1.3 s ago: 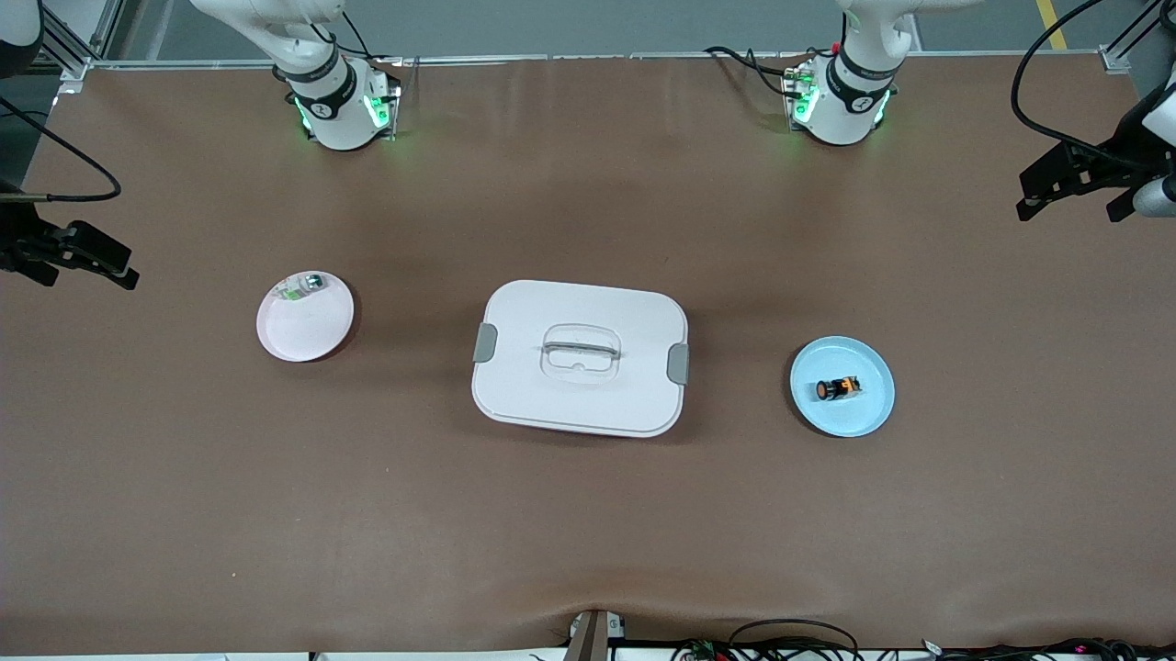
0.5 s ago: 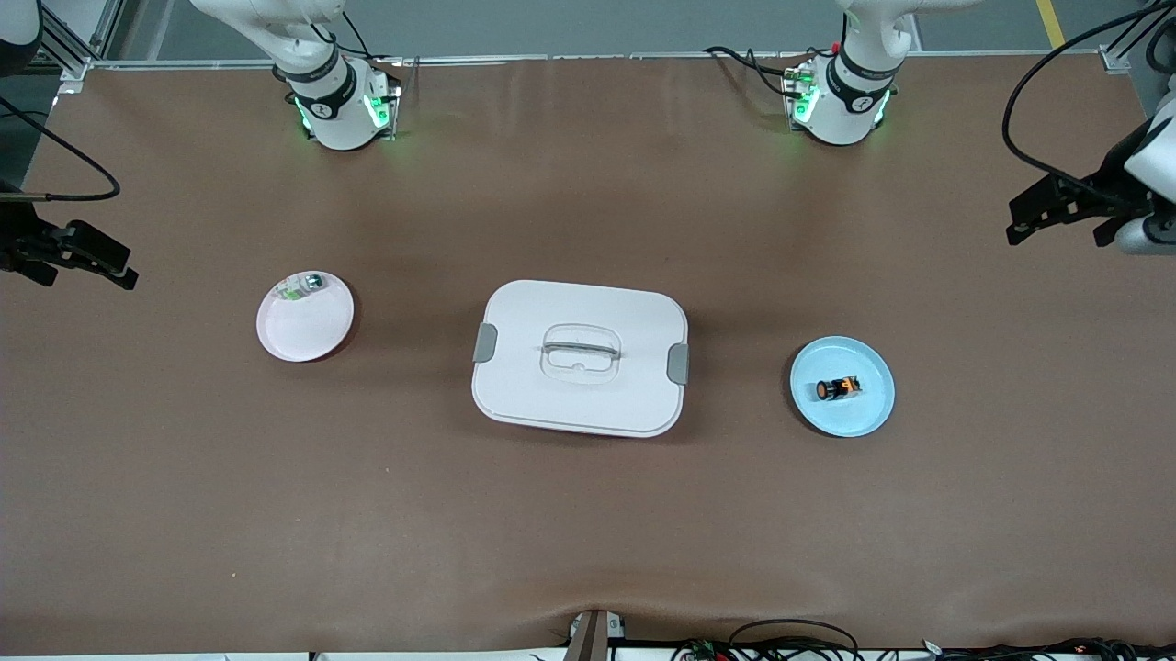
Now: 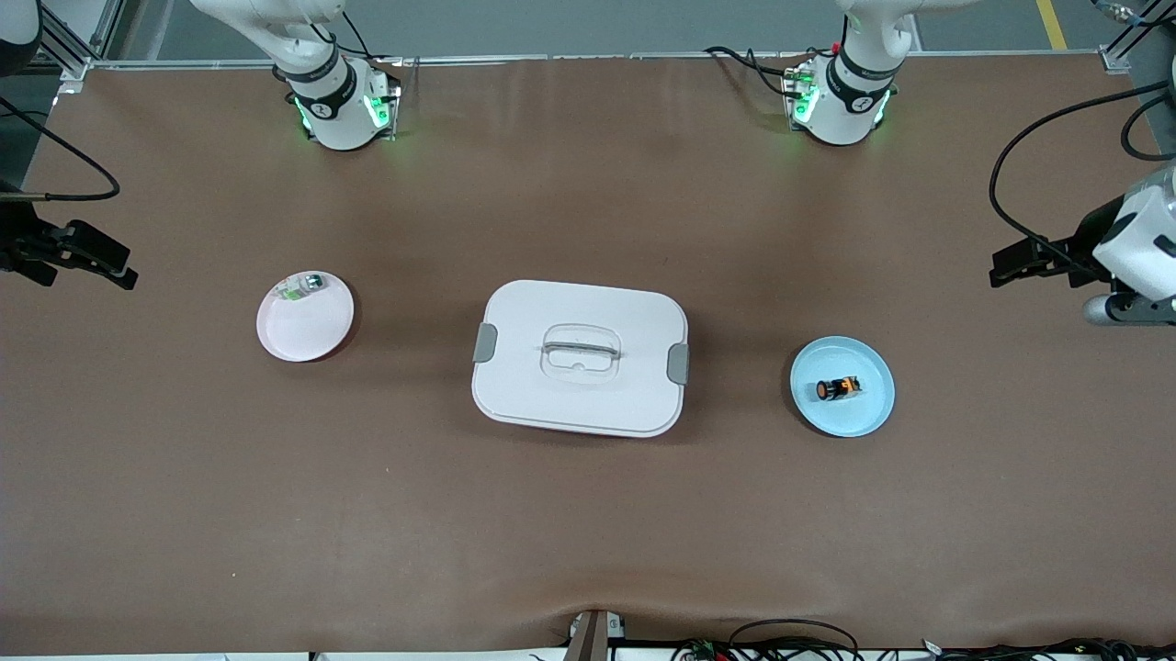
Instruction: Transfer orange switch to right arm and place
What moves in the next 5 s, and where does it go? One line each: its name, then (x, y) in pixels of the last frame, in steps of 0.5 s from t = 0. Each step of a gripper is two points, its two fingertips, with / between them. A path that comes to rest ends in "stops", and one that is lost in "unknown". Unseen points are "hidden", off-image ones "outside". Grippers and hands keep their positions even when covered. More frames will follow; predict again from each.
robot's left gripper: (995, 281)/(1067, 281) (945, 312)/(1007, 315) (882, 355)/(940, 352) (837, 377)/(891, 372) (833, 379)/(883, 372) (833, 384)/(880, 376) (826, 395)/(871, 387) (822, 394)/(866, 386) (817, 392)/(862, 385) (821, 393)/(854, 388) (820, 407)/(854, 401)

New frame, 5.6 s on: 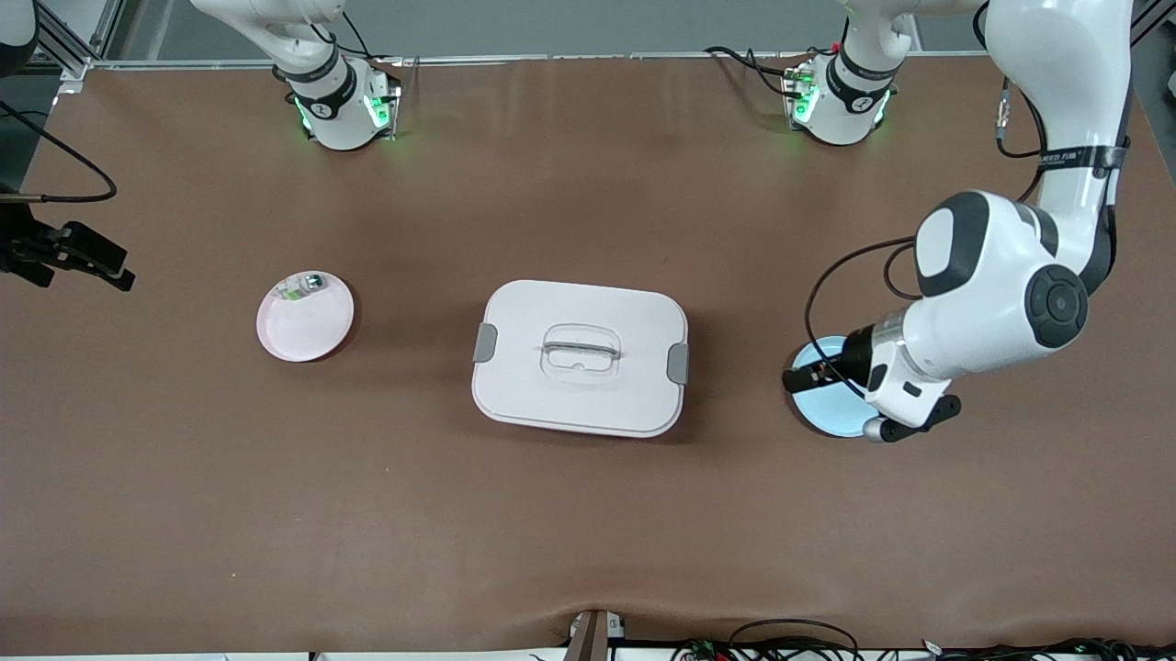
orange and black switch: (808, 376) (684, 324) (619, 302) (557, 280) (539, 265) (524, 255) (511, 246) (500, 239) (490, 239) stops
robot's left gripper: (787, 383)/(823, 370) (663, 335)/(695, 310) (591, 327)/(617, 294) (539, 301)/(566, 269) (520, 285)/(547, 252) (506, 279)/(533, 246) (492, 267)/(519, 235) (481, 263)/(504, 225) (470, 273)/(487, 232) stops
robot's right gripper: (53, 280)/(128, 284) (53, 280)/(128, 284) (53, 280)/(128, 284) (105, 289)/(179, 287) (209, 267)/(278, 254) (353, 257)/(414, 250) (408, 246)/(456, 238) (423, 223)/(459, 222) (444, 208)/(480, 209) (459, 227)/(501, 228) (468, 237)/(513, 235)

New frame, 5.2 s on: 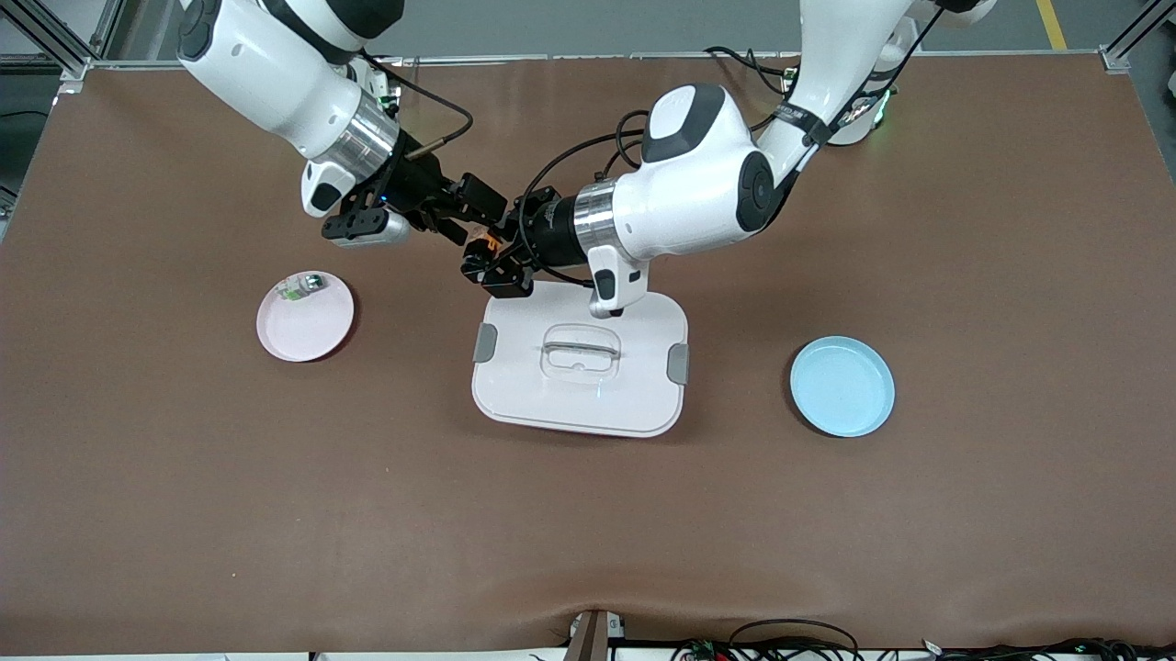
orange and black switch: (487, 242) (487, 242) (483, 240) (431, 258) (379, 277) (337, 289) (310, 294) (285, 310) (267, 318) (264, 326) (278, 329)
robot's left gripper: (468, 274)/(486, 232) (468, 273)/(485, 231) (467, 273)/(485, 232) (465, 276)/(485, 230) (525, 315)/(551, 263) (649, 362)/(685, 317) (805, 385)/(858, 359) (929, 365)/(995, 346) (996, 293)/(1077, 284) (991, 220)/(1074, 210) (1009, 213)/(1092, 206)
robot's right gripper: (466, 239)/(513, 235) (480, 245)/(507, 240) (483, 245)/(505, 241) (460, 246)/(483, 240) (397, 264)/(421, 253) (316, 283)/(340, 269) (290, 288)/(313, 271) (263, 314)/(282, 295) (242, 323)/(258, 302) (236, 330)/(250, 310) (260, 338)/(271, 318)

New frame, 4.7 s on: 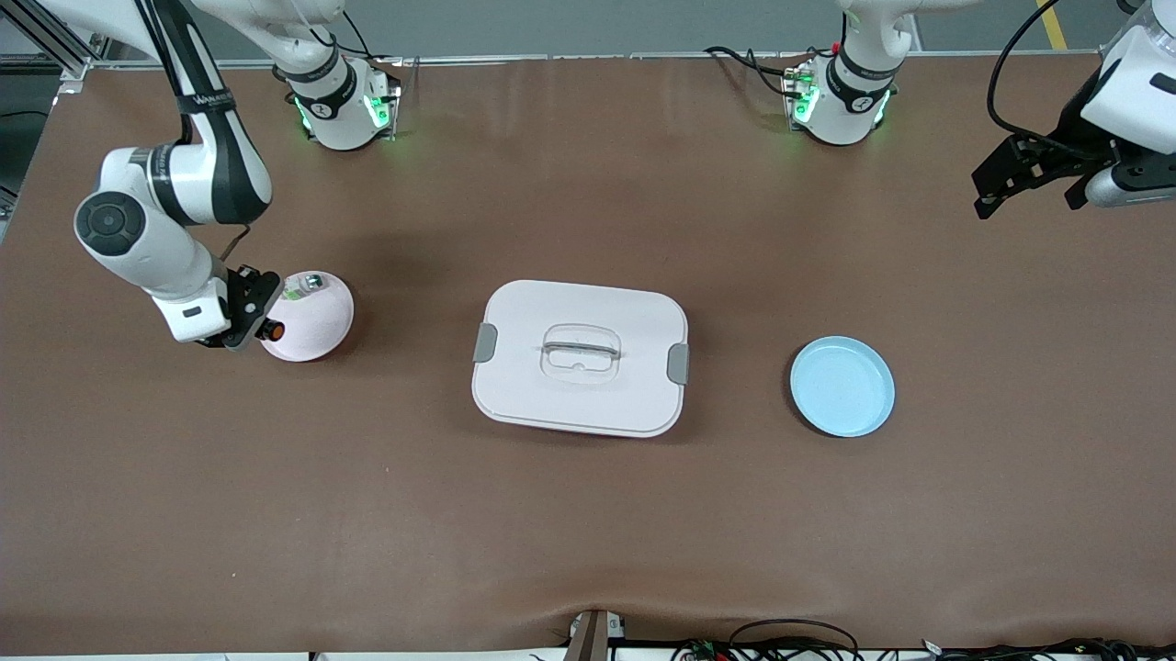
orange and black switch: (268, 329) (283, 329) (297, 329) (311, 329) stops
robot's left gripper: (983, 213)/(1066, 204) (1007, 213)/(1091, 206) (992, 223)/(1073, 217) (968, 217)/(1046, 215) stops
robot's right gripper: (246, 335)/(258, 315) (264, 338)/(274, 318) (273, 339)/(282, 319) (291, 339)/(299, 320) (297, 337)/(304, 318) (296, 336)/(305, 310) (285, 349)/(301, 306) (267, 355)/(283, 311) (250, 346)/(284, 310) (245, 328)/(294, 311) (237, 326)/(288, 315)

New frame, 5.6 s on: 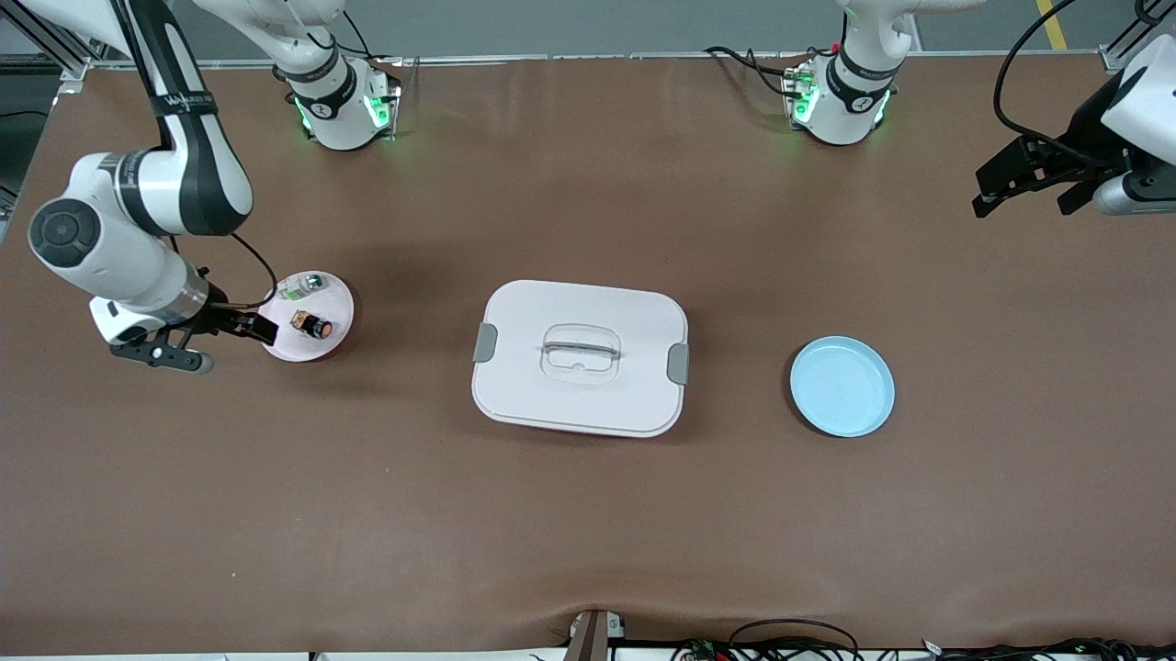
robot's right gripper: (216, 330)/(268, 340) (182, 330)/(237, 340) (129, 332)/(188, 340) (102, 329)/(165, 337) (76, 324)/(142, 332) (66, 319)/(133, 327) (73, 319)/(141, 327) (73, 311)/(141, 320) (73, 285)/(144, 293) (53, 286)/(127, 290) (47, 286)/(122, 289)

